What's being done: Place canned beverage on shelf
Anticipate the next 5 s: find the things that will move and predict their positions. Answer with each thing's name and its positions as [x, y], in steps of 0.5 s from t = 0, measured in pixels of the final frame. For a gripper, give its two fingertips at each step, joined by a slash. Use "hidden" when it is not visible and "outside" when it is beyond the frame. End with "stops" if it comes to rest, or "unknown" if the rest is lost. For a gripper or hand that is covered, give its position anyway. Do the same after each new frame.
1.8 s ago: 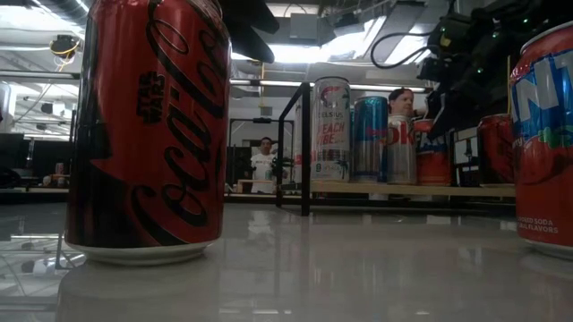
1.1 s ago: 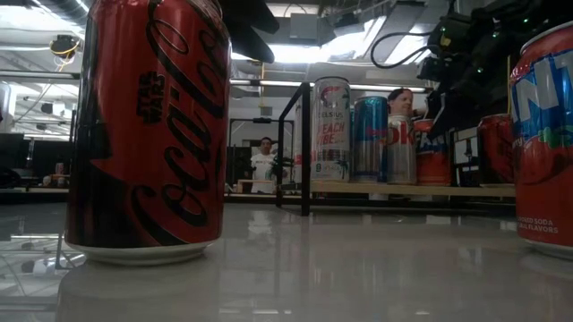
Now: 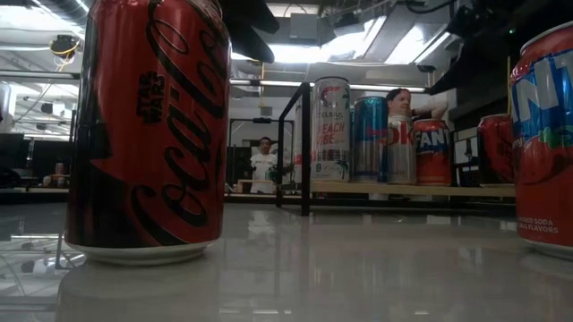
red and black Coca-Cola can: [149, 123] [149, 123] [149, 123] [149, 123] [149, 123] [151, 124] [156, 125] [167, 126] [207, 128] [256, 131] [319, 135]
robot's left gripper: [275, 61]/[277, 33] [275, 61]/[277, 33] [270, 45]/[262, 6] [238, 15]/outside [142, 18]/outside [103, 83]/outside [104, 169]/[51, 92] [170, 171]/[162, 132] [199, 167]/[191, 146] [268, 162]/[250, 154] [322, 159]/[310, 147]
robot's right gripper: [433, 90]/[429, 94] [434, 69]/[428, 88] [442, 46]/[428, 77] [446, 35]/[430, 73] outside/[415, 39] outside/[415, 16] outside/[406, 25] outside/[394, 13] outside/[391, 20] outside/[379, 17] outside/[371, 21]

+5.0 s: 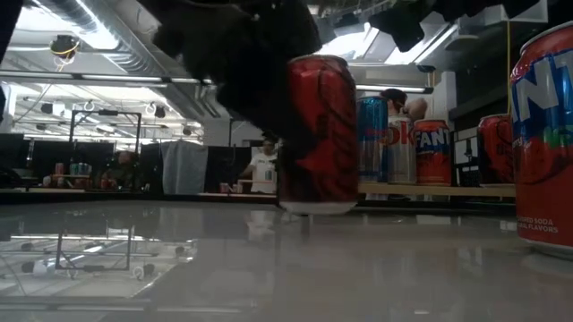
red and black Coca-Cola can: [319, 135] [339, 115] [332, 131] [331, 153] stops
robot's left gripper: [322, 159]/[310, 147] [349, 134]/[334, 119] [341, 154]/[322, 139] [340, 176]/[320, 163] [342, 177]/[325, 166] [343, 161]/[327, 146] [316, 117]/[296, 91] [258, 80]/[243, 47] [220, 45]/outside [216, 37]/outside [217, 37]/outside
robot's right gripper: outside/[371, 21] outside/[368, 27] outside/[364, 19] outside/[365, 20] outside/[365, 20] outside/[365, 20] outside/[360, 2] outside outside/[324, 3] [340, 25]/[311, 61] [334, 57]/[308, 84]

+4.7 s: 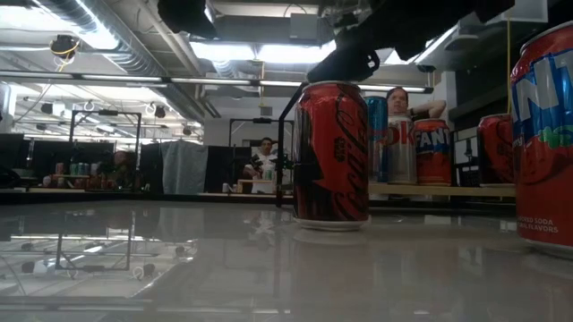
red and black Coca-Cola can: [332, 157] [332, 157] [332, 157] [331, 156] [333, 156] [364, 48] [399, 21] [425, 26] [453, 50] [456, 69] [453, 99]
robot's right gripper: [339, 47]/[309, 78] [338, 70]/[312, 92] [336, 116]/[311, 127] [332, 124]/[312, 132] [334, 120]/[312, 130] [369, 14]/[339, 45] outside/[395, 5] [426, 8]/[418, 26] [452, 34]/[452, 42] [451, 56]/[454, 60] [441, 80]/[446, 83]

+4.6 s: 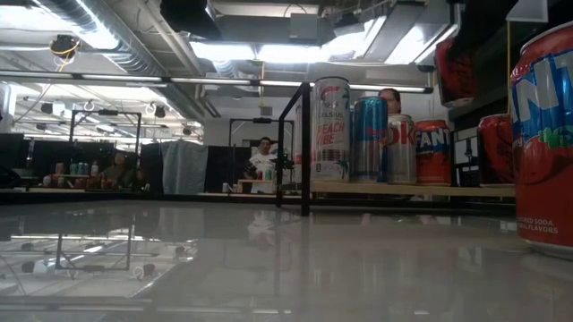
red and black Coca-Cola can: [456, 72] [453, 106] [451, 134] [452, 144] [454, 153] stops
robot's right gripper: [449, 59]/[452, 63] [439, 89]/[445, 91] [437, 122]/[444, 122] [438, 137]/[445, 136] [439, 140]/[447, 139] stops

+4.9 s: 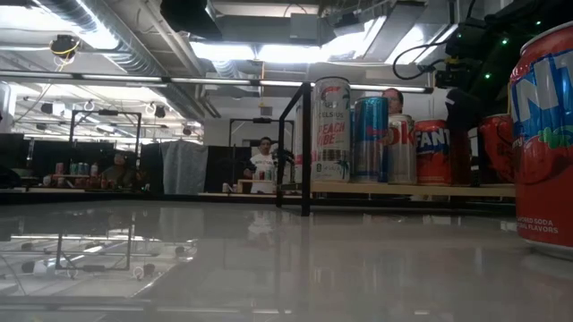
robot's right gripper: [442, 142]/[450, 140] [439, 139]/[451, 140] [434, 127]/[446, 128] [437, 129]/[452, 131] [439, 135]/[455, 138] [440, 135]/[449, 135] stops

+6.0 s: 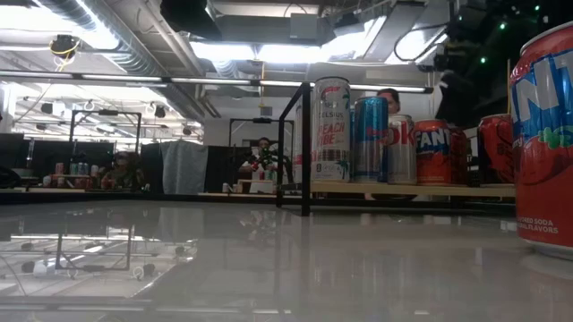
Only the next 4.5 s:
robot's left gripper: [222, 40]/[204, 2] [222, 40]/[204, 2] [222, 40]/[204, 2] [225, 36]/outside [229, 31]/outside [231, 30]/outside [233, 34]/[225, 1] stops
robot's right gripper: [435, 125]/[446, 125] [443, 94]/[451, 107] [457, 54]/[462, 76] [491, 18]/[489, 49] [476, 39]/[473, 56] [452, 24]/[452, 24] [410, 1]/[410, 3] outside [505, 54]/[505, 54] [545, 110]/[545, 110]

